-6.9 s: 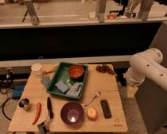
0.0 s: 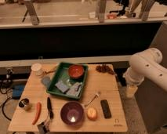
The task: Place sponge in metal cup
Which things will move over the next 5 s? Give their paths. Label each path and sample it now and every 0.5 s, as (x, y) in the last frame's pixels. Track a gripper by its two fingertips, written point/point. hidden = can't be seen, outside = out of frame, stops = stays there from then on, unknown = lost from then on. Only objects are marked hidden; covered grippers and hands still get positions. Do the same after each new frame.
robot's right gripper: (128, 97)/(123, 78) (123, 94)/(116, 76) (117, 92)/(109, 74) (111, 90)/(101, 73) (105, 89)/(94, 73) (100, 86)/(88, 71) (98, 85)/(85, 70) (94, 83)/(80, 70) (90, 82)/(76, 70) (87, 82)/(73, 71) (82, 81)/(67, 72)

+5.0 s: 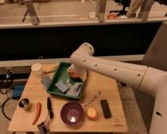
robot's right gripper: (82, 81)/(67, 72) (79, 81)/(62, 73) (77, 80)/(60, 74) (74, 81)/(57, 75) (71, 82)/(54, 76) (72, 83)/(56, 76) (73, 86)/(60, 77) (70, 88)/(59, 78) (69, 89)/(59, 79) (68, 89)/(58, 79) (64, 88)/(60, 83)

